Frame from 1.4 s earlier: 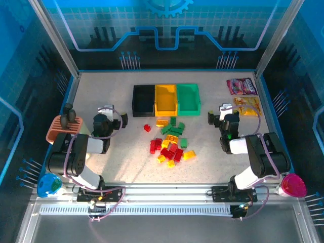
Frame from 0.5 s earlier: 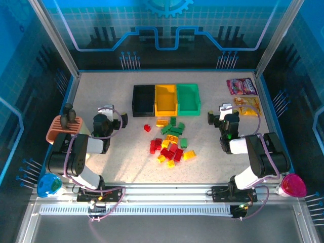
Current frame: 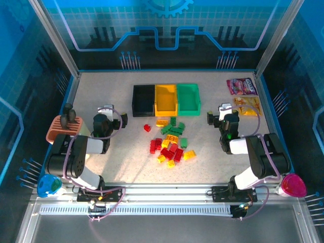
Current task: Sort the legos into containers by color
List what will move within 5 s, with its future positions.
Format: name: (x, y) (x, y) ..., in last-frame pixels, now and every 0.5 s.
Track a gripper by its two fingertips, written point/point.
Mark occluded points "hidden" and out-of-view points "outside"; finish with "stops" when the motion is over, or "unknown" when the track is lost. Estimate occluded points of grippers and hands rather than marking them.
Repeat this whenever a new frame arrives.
small red brick: (147, 128) hidden hidden (147, 128) (147, 128) hidden hidden hidden (148, 96) stops
robot's left gripper: (107, 114)/(123, 114) (116, 106)/(132, 101) (132, 131)/(147, 129) (139, 128)/(151, 125) (141, 129)/(150, 126) (142, 130)/(146, 129) (143, 108)/(146, 107) (140, 98)/(145, 97) (131, 100)/(145, 97) (118, 130)/(132, 125) (110, 135)/(124, 130)
robot's right gripper: (212, 112)/(229, 111) (215, 95)/(233, 97) (200, 119)/(216, 120) (195, 121)/(209, 122) (194, 121)/(208, 121) (195, 121)/(208, 122) (194, 124)/(207, 125) (192, 125)/(205, 126) (179, 130)/(192, 127) (149, 145)/(159, 139) (148, 147)/(158, 143)

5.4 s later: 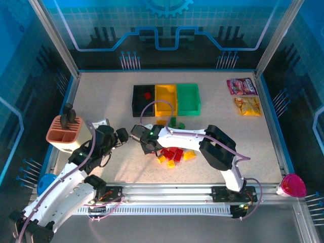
long red brick: (153, 147) (152, 147) hidden hidden hidden hidden (140, 102) stops
robot's left gripper: (109, 137)/(123, 132) (108, 138)/(123, 133) (108, 140)/(122, 134) (108, 142)/(121, 137) (111, 147)/(124, 142) (114, 147)/(127, 143) (123, 144)/(137, 143) (141, 143)/(153, 144) (150, 142)/(161, 144) (154, 141)/(164, 143) (155, 143)/(162, 145)
robot's right gripper: (149, 148)/(157, 145) (148, 147)/(153, 146) (149, 145)/(152, 143) (142, 111)/(146, 110) (142, 101)/(145, 100) (141, 96)/(144, 95) (138, 96)/(151, 93) (152, 98)/(166, 95) (170, 116)/(183, 115) (176, 119)/(189, 118) (177, 119)/(189, 119)

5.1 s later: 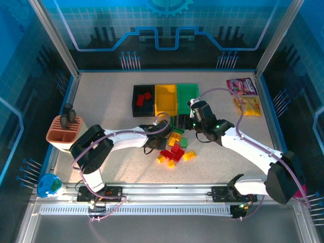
robot's left gripper: (155, 143)/(162, 145) (148, 131)/(153, 131) (138, 104)/(143, 103) (142, 98)/(147, 98) (137, 96)/(149, 96) (128, 111)/(140, 110) (121, 127)/(133, 125) (119, 129)/(130, 127) stops
robot's right gripper: (177, 119)/(189, 119) (180, 120)/(192, 120) (184, 128)/(197, 128) (184, 132)/(196, 131) (183, 137)/(195, 135) (170, 149)/(180, 143) (164, 155)/(170, 148) (166, 155)/(171, 147) (163, 157)/(168, 149) stops

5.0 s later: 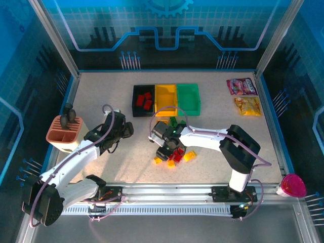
long red brick: (168, 154) (165, 149) (162, 144) (150, 119) (144, 105) stops
robot's left gripper: (118, 129)/(129, 127) (118, 129)/(129, 127) (117, 129)/(128, 127) (117, 136)/(128, 133) (119, 139)/(129, 137) (119, 141)/(130, 139) (127, 143)/(138, 143) (141, 147)/(154, 148) (148, 158)/(160, 159) (149, 161)/(159, 162) (151, 162)/(157, 162)
robot's right gripper: (162, 156)/(168, 148) (163, 156)/(168, 149) (159, 149)/(163, 145) (144, 115)/(147, 111) (139, 102)/(143, 99) (134, 96)/(141, 93) (138, 95)/(148, 90) (155, 101)/(166, 96) (168, 112)/(179, 109) (173, 115)/(185, 113) (177, 118)/(188, 116)

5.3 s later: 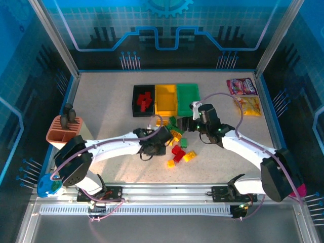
small yellow brick: (171, 140) (171, 140) (171, 140) (171, 140) hidden hidden hidden hidden hidden hidden (166, 104)
robot's left gripper: (155, 150)/(160, 150) (160, 110)/(166, 109) (165, 95)/(170, 95) (158, 99)/(171, 99) (142, 111)/(155, 111) (127, 126)/(140, 125) (121, 131)/(134, 128) (119, 132)/(132, 129) (119, 133)/(132, 130) (124, 141)/(136, 139) (130, 147)/(142, 146)
robot's right gripper: (179, 121)/(190, 119) (189, 126)/(201, 124) (193, 134)/(204, 132) (191, 137)/(202, 135) (173, 139)/(183, 133) (161, 140)/(172, 137) (164, 141)/(176, 140) (168, 139)/(177, 138) (168, 139)/(174, 138) (167, 102)/(174, 102) (164, 98)/(170, 97)

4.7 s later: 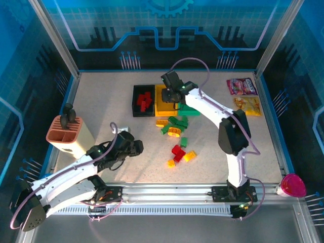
long yellow brick: (162, 123) (162, 123) (162, 123) (162, 123) (163, 123) (163, 123) (162, 119) (166, 102) (163, 107) stops
robot's left gripper: (128, 146)/(140, 145) (131, 147)/(143, 145) (140, 136)/(152, 133) (152, 124)/(163, 121) (156, 124)/(162, 123) (158, 124)/(160, 124) (156, 119)/(158, 119) (159, 102)/(161, 102) (155, 99)/(165, 97) (147, 114)/(157, 113) (134, 135)/(144, 134)
robot's right gripper: (166, 97)/(172, 96) (161, 97)/(173, 96) (169, 103)/(181, 102) (187, 120)/(200, 120) (195, 125)/(207, 127) (194, 125)/(206, 127) (194, 125)/(205, 127) (195, 126)/(206, 128) (196, 127)/(207, 129) (187, 129)/(200, 130) (171, 131)/(183, 130)

